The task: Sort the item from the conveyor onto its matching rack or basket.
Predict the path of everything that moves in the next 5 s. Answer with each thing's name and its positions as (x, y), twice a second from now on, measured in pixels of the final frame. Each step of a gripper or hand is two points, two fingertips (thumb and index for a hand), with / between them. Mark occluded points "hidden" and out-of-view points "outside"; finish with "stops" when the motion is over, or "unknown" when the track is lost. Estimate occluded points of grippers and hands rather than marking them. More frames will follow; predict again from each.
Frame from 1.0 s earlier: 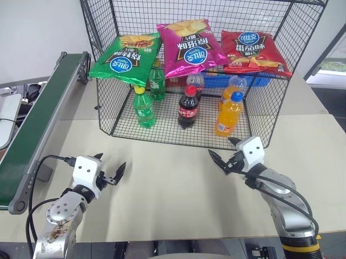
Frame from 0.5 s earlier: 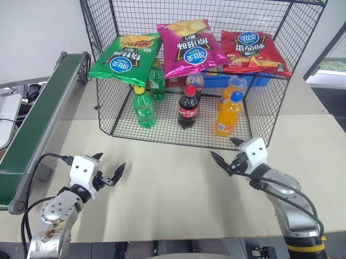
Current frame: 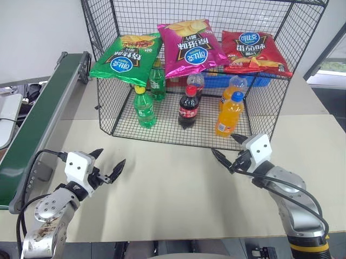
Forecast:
green chip bag: (128, 58) (128, 58) (128, 58) (127, 52) (110, 25) (48, 34) (60, 69) (53, 91) (43, 111) (31, 134) (18, 163)
left gripper: (103, 148)/(125, 159) (106, 145)/(129, 155) (104, 145)/(127, 154) (101, 143)/(125, 152) (102, 142)/(125, 151) (101, 143)/(124, 152) (99, 146)/(123, 155) (55, 143)/(81, 139) (9, 164)/(17, 157) (4, 171)/(8, 165) (6, 171)/(11, 162)
right gripper: (211, 148)/(230, 134) (208, 146)/(227, 131) (207, 144)/(227, 128) (207, 144)/(227, 129) (207, 145)/(226, 130) (204, 146)/(223, 131) (203, 146)/(222, 130) (189, 129)/(206, 109) (171, 127)/(181, 100) (165, 130)/(172, 100) (164, 129)/(172, 98)
human hand: outside outside outside (29, 10)/(52, 27) (88, 15)/(95, 22) (29, 28)/(41, 36) (18, 61)/(36, 65) outside outside outside outside

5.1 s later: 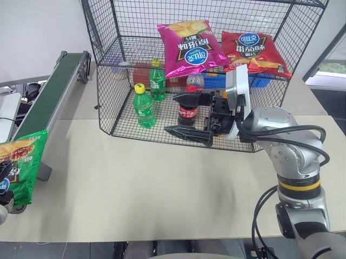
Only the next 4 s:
green chip bag: (15, 169) (6, 159) (56, 98) (98, 51) (117, 38) (127, 56) (132, 52) stops
left gripper: (6, 170)/(11, 161) (0, 155)/(0, 151) (54, 88)/(55, 83) (93, 34)/(95, 29) (111, 26)/(113, 22) (121, 53)/(122, 49) (129, 53)/(130, 40) (131, 58)/(136, 23) (123, 99)/(131, 89)
right gripper: (164, 128)/(172, 98) (164, 127)/(173, 96) (169, 95)/(184, 66) (174, 88)/(195, 60) (179, 88)/(202, 62) (179, 85)/(203, 59) (175, 80)/(201, 55) (176, 79)/(202, 56) (175, 87)/(199, 64)

